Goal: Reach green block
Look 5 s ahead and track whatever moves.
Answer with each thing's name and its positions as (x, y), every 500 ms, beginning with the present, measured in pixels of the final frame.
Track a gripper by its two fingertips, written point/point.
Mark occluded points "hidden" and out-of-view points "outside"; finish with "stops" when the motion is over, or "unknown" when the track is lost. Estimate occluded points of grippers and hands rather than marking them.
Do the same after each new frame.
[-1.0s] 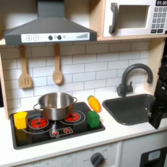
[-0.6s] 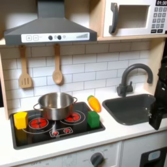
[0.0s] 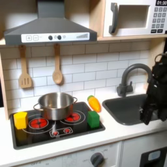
gripper: (146, 123)/(160, 119) (135, 120)/(148, 116) (124, 116)/(137, 112) (113, 113)/(125, 109) (104, 113)/(116, 108) (97, 112)/(110, 108) (92, 111)/(105, 108) (89, 112)/(102, 109) (87, 114)/(99, 111) (89, 115)/(102, 112) (91, 117)/(104, 114)

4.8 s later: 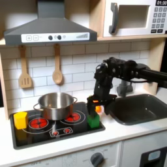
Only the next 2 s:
gripper: (91, 115)/(104, 113) (90, 118)/(102, 115) (89, 120)/(101, 117) (86, 124)/(99, 121) (86, 125)/(98, 122)

